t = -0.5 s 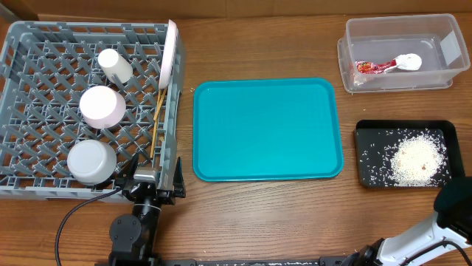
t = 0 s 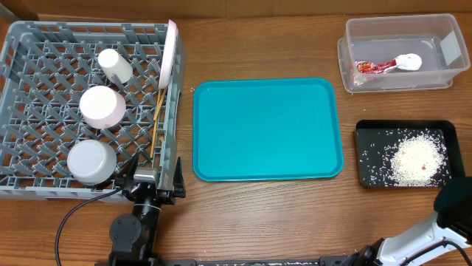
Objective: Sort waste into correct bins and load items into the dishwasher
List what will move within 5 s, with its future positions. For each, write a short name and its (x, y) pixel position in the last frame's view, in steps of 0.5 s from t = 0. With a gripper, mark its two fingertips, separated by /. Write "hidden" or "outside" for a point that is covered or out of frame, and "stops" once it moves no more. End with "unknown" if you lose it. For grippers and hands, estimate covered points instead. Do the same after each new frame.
robot's right gripper: outside outside outside (464, 107)/outside (355, 126)/(383, 131) (349, 145)/(376, 143) (354, 143)/(384, 145) (349, 148)/(385, 150) stops

